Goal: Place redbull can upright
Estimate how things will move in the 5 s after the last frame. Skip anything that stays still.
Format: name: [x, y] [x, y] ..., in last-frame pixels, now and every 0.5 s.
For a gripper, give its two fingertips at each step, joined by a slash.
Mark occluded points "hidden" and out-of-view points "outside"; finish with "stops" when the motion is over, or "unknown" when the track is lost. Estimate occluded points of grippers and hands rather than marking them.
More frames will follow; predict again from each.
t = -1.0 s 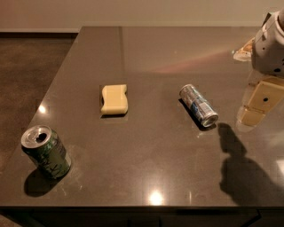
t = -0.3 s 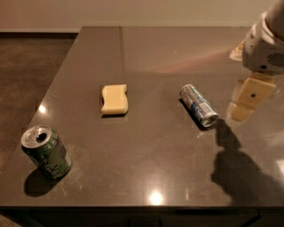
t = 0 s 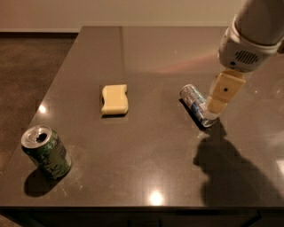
silver and blue Red Bull can: [198, 106] [198, 106] [198, 106] [198, 106] [199, 106] [199, 106] [202, 106] [195, 97] [186, 86] [180, 77] [173, 65]
robot gripper with beige fingers: [209, 116]/[222, 58] [186, 110]/[216, 63] [178, 104]/[218, 70] [175, 100]/[218, 76] [177, 100]/[212, 82] [179, 99]/[205, 88] [183, 99]/[201, 90] [176, 89]/[192, 82] [168, 78]/[183, 72] [165, 70]/[176, 62] [162, 58]/[170, 48]

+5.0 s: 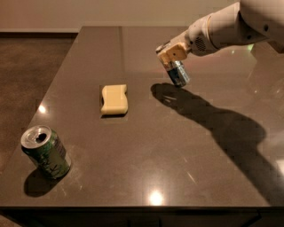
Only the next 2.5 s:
silver and blue Red Bull can: [173, 65] [169, 61] [167, 57] [167, 55] [168, 55] [168, 59]
robot gripper with beige fingers: [162, 58]/[170, 48] [159, 54]/[168, 43] [158, 51]/[168, 39] [160, 49]/[170, 37] [163, 50]/[173, 37] [159, 55]/[183, 34]

